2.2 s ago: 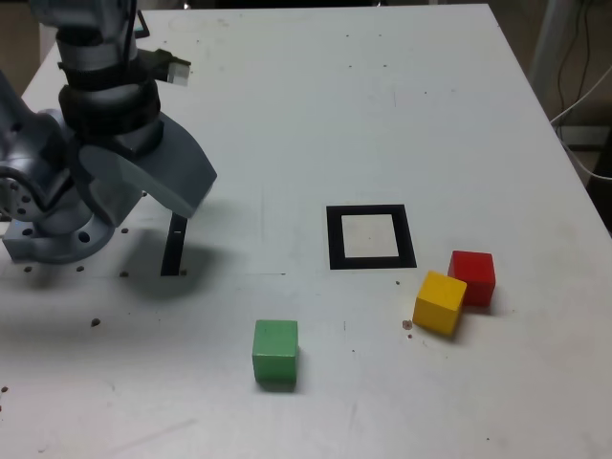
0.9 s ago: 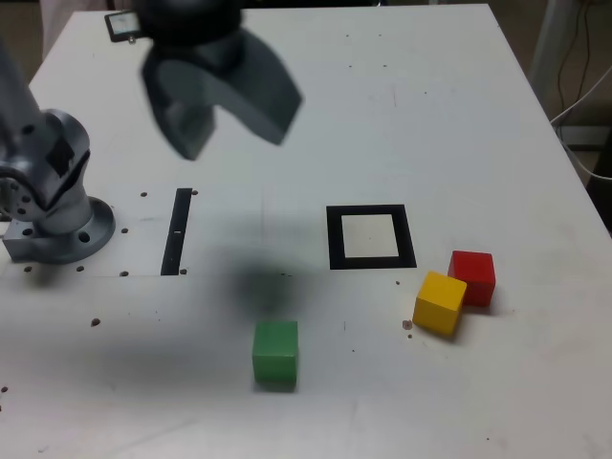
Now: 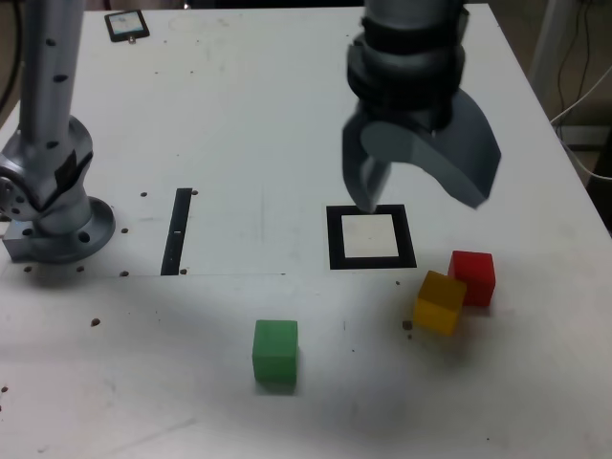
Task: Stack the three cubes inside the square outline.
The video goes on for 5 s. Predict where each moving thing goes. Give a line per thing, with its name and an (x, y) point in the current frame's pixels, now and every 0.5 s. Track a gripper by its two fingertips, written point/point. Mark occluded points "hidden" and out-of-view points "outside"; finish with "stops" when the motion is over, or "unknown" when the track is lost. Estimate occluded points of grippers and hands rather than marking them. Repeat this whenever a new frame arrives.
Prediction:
red cube: (471, 278) (471, 278) (471, 278) (471, 278) (471, 278) (469, 277) (455, 272) (444, 262) (430, 231) (380, 201) (375, 210)
gripper: (481, 223)/(381, 194) (508, 252)/(413, 220) (511, 264)/(421, 232) (525, 288)/(436, 253) (519, 300)/(437, 267) (510, 303)/(437, 273) (500, 299)/(439, 275) (468, 285)/(429, 268) (444, 242)/(430, 237) (376, 211)/(363, 208) (362, 221)/(349, 218)

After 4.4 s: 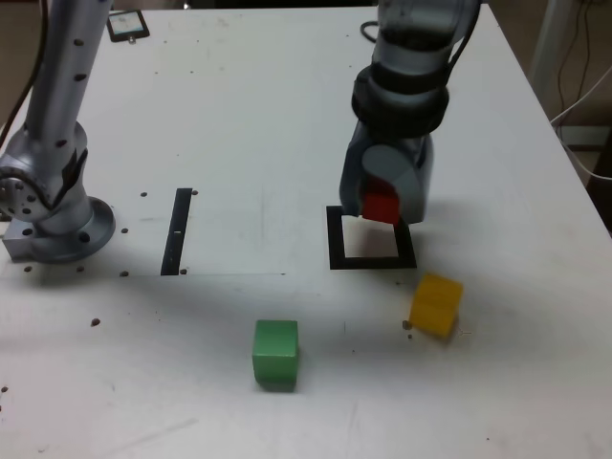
red cube: (382, 199) (376, 208) (371, 217) (367, 223) stops
yellow cube: (436, 304) (436, 304) (436, 304) (436, 304) (436, 304) (436, 304) (436, 304) (435, 304) (427, 303) (419, 302) (417, 278)
gripper: (384, 210)/(371, 206) (361, 216)/(348, 213) (380, 236)/(355, 231) (422, 246)/(343, 229) (432, 215)/(344, 201) (461, 257)/(367, 220) (480, 319)/(391, 271) (476, 330)/(396, 285) (462, 336)/(406, 307) (438, 328)/(399, 308) (422, 297)/(409, 291)

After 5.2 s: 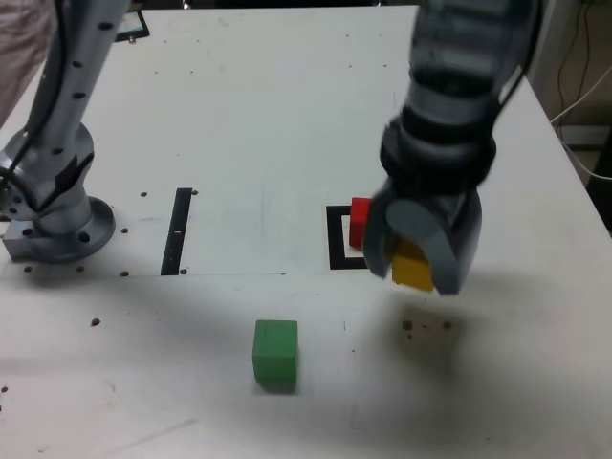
yellow cube: (415, 260) (368, 159) (316, 126) (316, 120) (341, 154) (358, 180) (362, 189) (365, 194) (370, 199) stops
gripper: (416, 275)/(402, 270) (372, 173)/(357, 169) (312, 136)/(298, 132) (319, 128)/(306, 124) (340, 167)/(327, 163) (360, 198)/(346, 193) (370, 207)/(348, 200) (428, 224)/(346, 196) (417, 208)/(333, 180) (316, 215)/(226, 184) (323, 325)/(223, 309)

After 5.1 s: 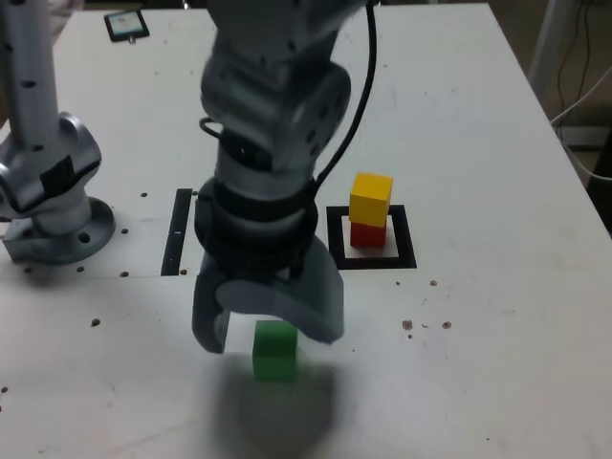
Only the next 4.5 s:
green cube: (275, 351) (275, 351) (274, 351) (273, 334) (283, 249) (318, 182) (356, 160) (370, 163) (372, 167) (375, 171)
gripper: (325, 341)/(226, 326) (316, 369)/(234, 355) (278, 366)/(242, 359) (266, 361)/(251, 359) (268, 260)/(253, 256) (325, 178)/(311, 174) (357, 173)/(344, 169) (389, 184)/(352, 173) (439, 193)/(351, 167) (426, 150)/(331, 131)

